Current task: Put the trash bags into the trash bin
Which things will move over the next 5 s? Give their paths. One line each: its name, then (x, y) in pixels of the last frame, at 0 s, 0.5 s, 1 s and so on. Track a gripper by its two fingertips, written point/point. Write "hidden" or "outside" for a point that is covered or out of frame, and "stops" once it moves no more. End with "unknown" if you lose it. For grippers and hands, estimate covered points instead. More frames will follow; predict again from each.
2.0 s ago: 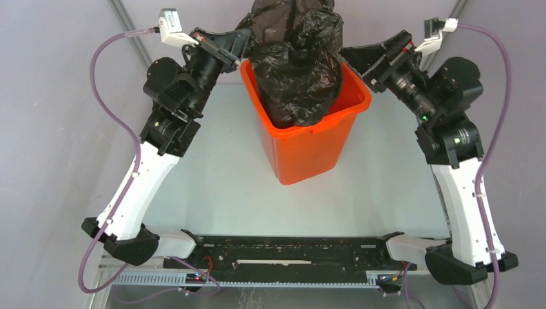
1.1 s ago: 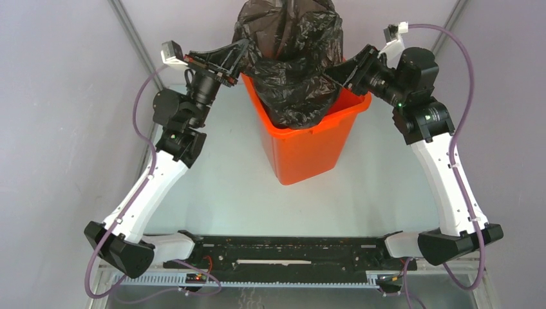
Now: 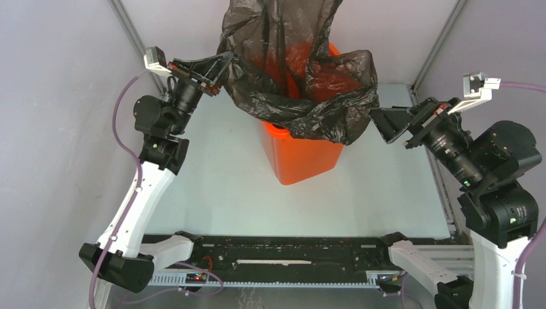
black trash bag: (299, 70) (292, 68) (285, 56) (289, 56) (293, 63) (295, 69) (299, 72) (301, 82) (306, 85) (304, 91) (307, 94)
robot's left gripper: (231, 51)/(231, 51) (233, 32)/(233, 32) (228, 23)/(228, 23) (237, 50)/(237, 50) (241, 60)/(241, 60) (242, 71)/(242, 71) (241, 95)/(241, 95) (246, 118)/(246, 118) (238, 123)/(238, 123) (236, 135)/(236, 135) (243, 136)/(243, 136)
robot's right gripper: (368, 107)/(389, 106) (324, 120)/(344, 119) (310, 79)/(323, 81) (337, 86)/(348, 88) (356, 104)/(382, 105) (347, 89)/(367, 98) (372, 111)/(372, 111) (376, 114)/(377, 114) (381, 112)/(381, 112) (382, 115)/(382, 115) (382, 111)/(382, 111)

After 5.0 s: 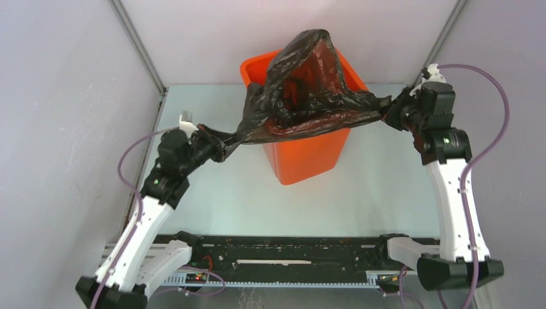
robot's left gripper: (244, 136)/(244, 136) (229, 144)/(240, 134) (207, 142)/(222, 142) (251, 98)/(272, 105) (248, 88)/(251, 88) (235, 71)/(235, 71) (233, 54)/(234, 53) (237, 46)/(237, 46) (244, 67)/(244, 67) (236, 79)/(241, 73) (209, 87)/(225, 69)
robot's right gripper: (381, 110)/(381, 110) (363, 116)/(378, 122) (378, 115)/(399, 121) (350, 88)/(369, 84) (352, 72)/(353, 72) (354, 62)/(354, 62) (346, 50)/(346, 50) (345, 44)/(345, 44) (343, 65)/(343, 65) (351, 78)/(352, 79) (371, 77)/(387, 90)

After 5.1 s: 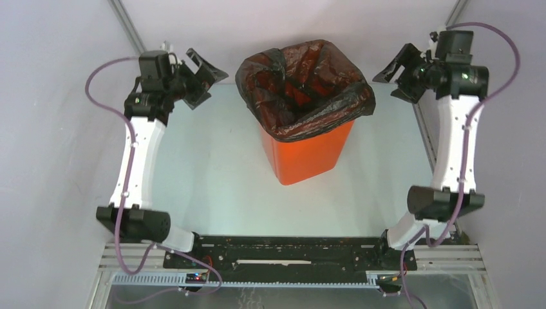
black trash bag: (304, 89) (303, 89) (304, 89) (304, 90) (305, 89) (307, 89) (305, 90) (306, 91) (305, 93) (304, 98) (304, 100)
robot's left gripper: (211, 93)/(226, 75) (232, 118)/(237, 98) (243, 123)/(246, 103) (247, 125)/(249, 105) (253, 117)/(253, 104) (260, 110)/(260, 110) (264, 123)/(264, 123) (263, 123)/(263, 123) (263, 124)/(263, 124) (262, 136)/(262, 136) (259, 151)/(260, 148)
robot's right gripper: (375, 79)/(392, 93) (360, 105)/(368, 118) (361, 106)/(364, 111) (360, 112)/(367, 125) (363, 120)/(363, 120) (361, 123)/(365, 128) (365, 105)/(373, 116) (365, 116)/(366, 116) (356, 131)/(356, 131) (350, 142)/(350, 142) (350, 145)/(351, 146)

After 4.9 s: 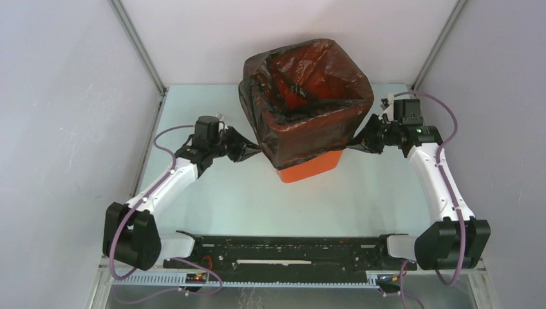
robot's left gripper: (260, 150)/(261, 149) (228, 137)/(235, 119) (234, 107)/(235, 87) (253, 101)/(253, 101) (256, 126)/(256, 125) (225, 93)/(223, 76) (252, 87)/(251, 81) (250, 96)/(250, 96) (248, 120)/(250, 114) (224, 124)/(235, 109) (231, 141)/(244, 129)
robot's right gripper: (348, 145)/(349, 145) (358, 139)/(369, 147) (354, 134)/(363, 142) (350, 136)/(356, 142) (343, 142)/(349, 147) (349, 139)/(355, 144) (349, 138)/(356, 144) (349, 137)/(355, 143) (348, 138)/(354, 144) (365, 125)/(379, 135) (359, 65)/(375, 70)

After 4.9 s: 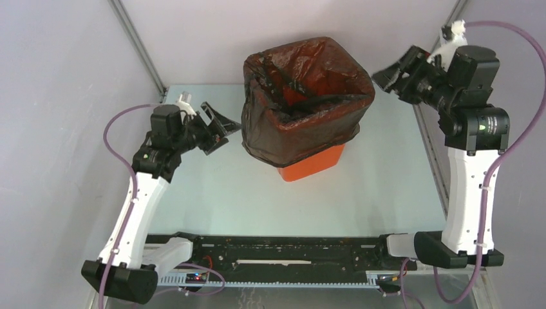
black trash bag: (305, 101) (305, 101) (305, 101) (305, 101) (305, 101) (305, 101) (305, 101) (247, 104) (188, 107) (185, 108) (183, 109)
orange trash bin: (309, 106) (309, 106) (309, 106) (309, 106) (309, 106) (309, 106) (309, 106) (250, 111) (190, 117) (187, 117) (184, 118)
robot's left gripper: (228, 139)/(241, 126) (230, 153)/(243, 141) (226, 160)/(241, 148) (218, 163)/(234, 152) (219, 163)/(234, 152) (222, 161)/(238, 150) (213, 159)/(228, 148) (203, 157)/(218, 146) (169, 154)/(178, 157) (111, 113)/(127, 114) (105, 99)/(126, 93)
robot's right gripper: (373, 76)/(389, 83) (297, 71)/(310, 72) (313, 80)/(327, 79) (308, 84)/(327, 81) (309, 60)/(334, 59) (393, 106)/(411, 120) (362, 118)/(369, 134) (300, 122)/(307, 136) (243, 131)/(254, 145) (326, 118)/(346, 124) (395, 116)/(415, 115)

